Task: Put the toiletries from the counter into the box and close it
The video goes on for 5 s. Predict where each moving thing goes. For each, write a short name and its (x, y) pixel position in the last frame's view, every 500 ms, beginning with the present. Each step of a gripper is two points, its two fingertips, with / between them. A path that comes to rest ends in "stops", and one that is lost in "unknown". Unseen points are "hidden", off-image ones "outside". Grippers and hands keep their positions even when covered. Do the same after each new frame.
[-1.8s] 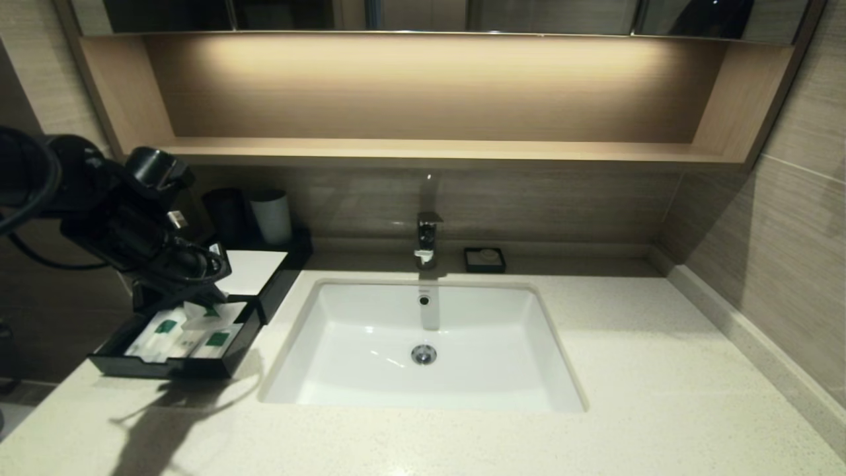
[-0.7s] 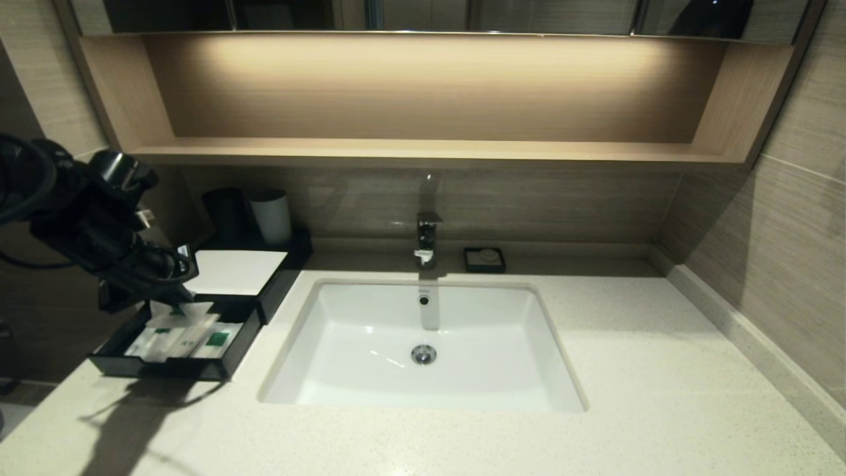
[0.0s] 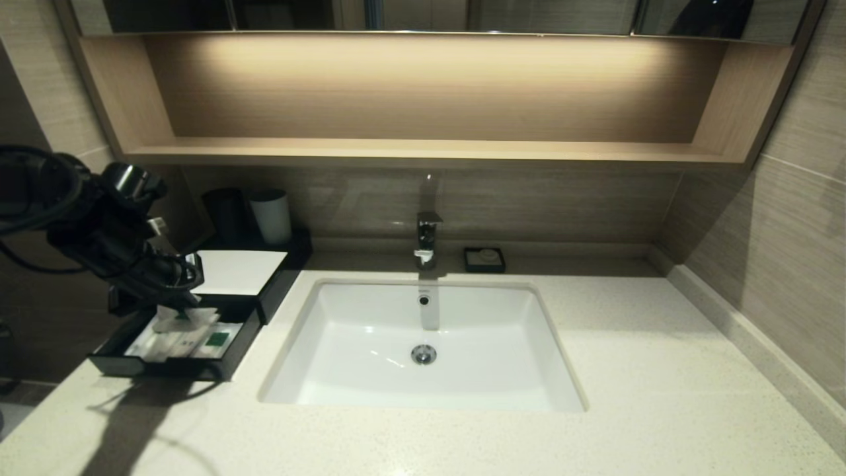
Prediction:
white toiletry packet: (185, 320) (191, 324) (194, 329) stops
robot's left gripper: (191, 310)/(193, 309) (198, 313)/(200, 313) (200, 320)/(202, 319) (198, 325)/(200, 324) (199, 329)/(201, 329) (199, 331)/(202, 331) (177, 333)/(219, 320) (164, 324)/(222, 306) (171, 311)/(207, 300) (169, 301)/(171, 301) (146, 325)/(147, 324)

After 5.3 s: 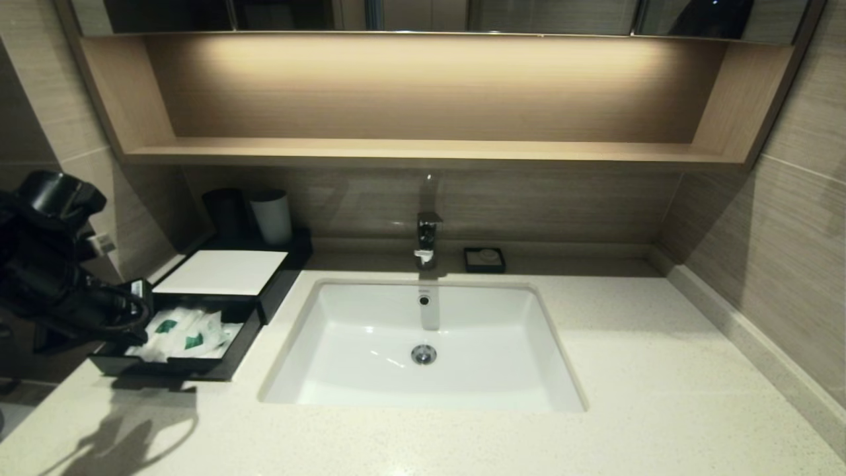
white toiletry packet: (196, 329) (196, 329) (196, 329) (196, 329) (196, 329) (196, 329) (196, 329) (196, 329) (198, 327) (203, 322) (208, 316)
black box drawer: (181, 338) (181, 338) (181, 338) (181, 338) (181, 338) (181, 338) (181, 338) (181, 338) (182, 337) (187, 331) (192, 325)
robot's left gripper: (140, 342)/(142, 341) (152, 355)/(154, 355) (154, 364)/(156, 363) (153, 373)/(155, 373) (154, 378)/(156, 378) (158, 380)/(160, 380) (164, 375)/(165, 374) (169, 369)/(171, 368) (176, 364)/(178, 363) (182, 358)/(184, 358) (192, 349)/(194, 348)

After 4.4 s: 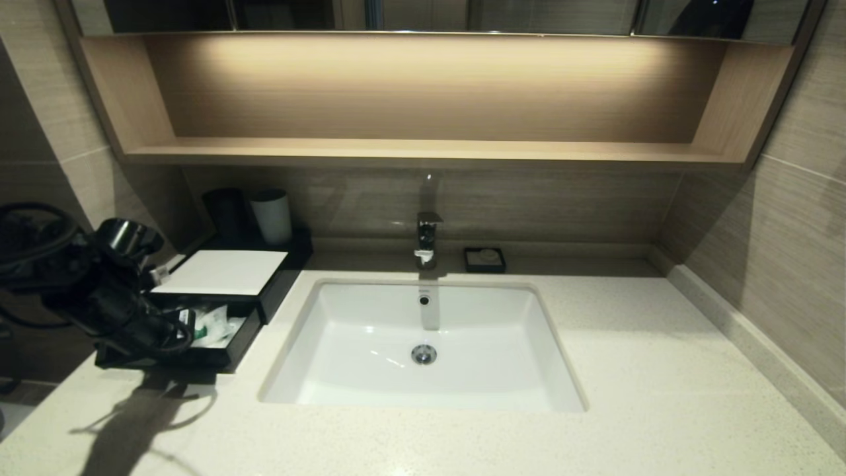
white toiletry packet: (202, 323) (207, 317) (211, 312) (215, 307) (218, 303) (221, 299) hidden hidden hidden hidden hidden
black box drawer: (186, 332) (191, 326) (195, 320) (199, 315) (202, 311) (205, 307) (208, 304) (209, 301) (212, 298) stops
robot's left gripper: (180, 361)/(182, 360) (190, 351)/(192, 350) (197, 341)/(199, 341) (201, 339)/(202, 339) (203, 333)/(205, 333) (207, 328)/(208, 327) (210, 327)/(211, 327) (211, 323)/(212, 322) (212, 320)/(214, 319) (216, 315)/(217, 315) (218, 310)/(219, 309)

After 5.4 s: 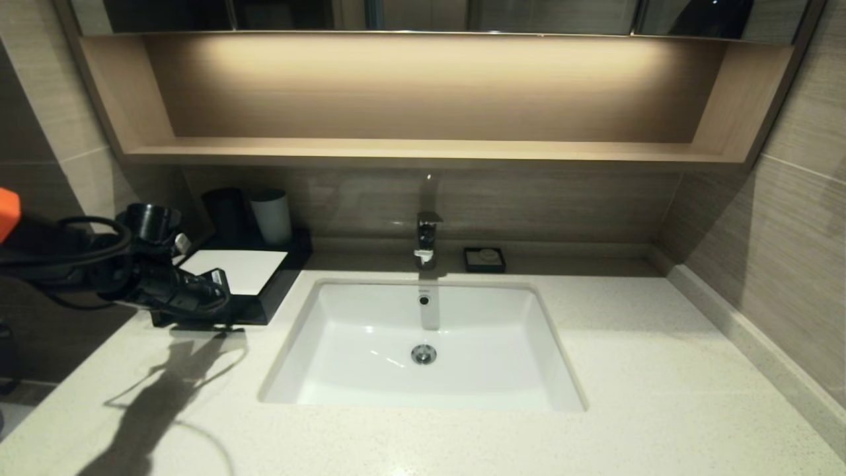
robot's left gripper: (219, 307)/(221, 306) (220, 302)/(221, 302) (204, 304)/(206, 303) (170, 292)/(172, 291) (113, 250)/(115, 250) outside/(2, 305) outside outside outside outside outside

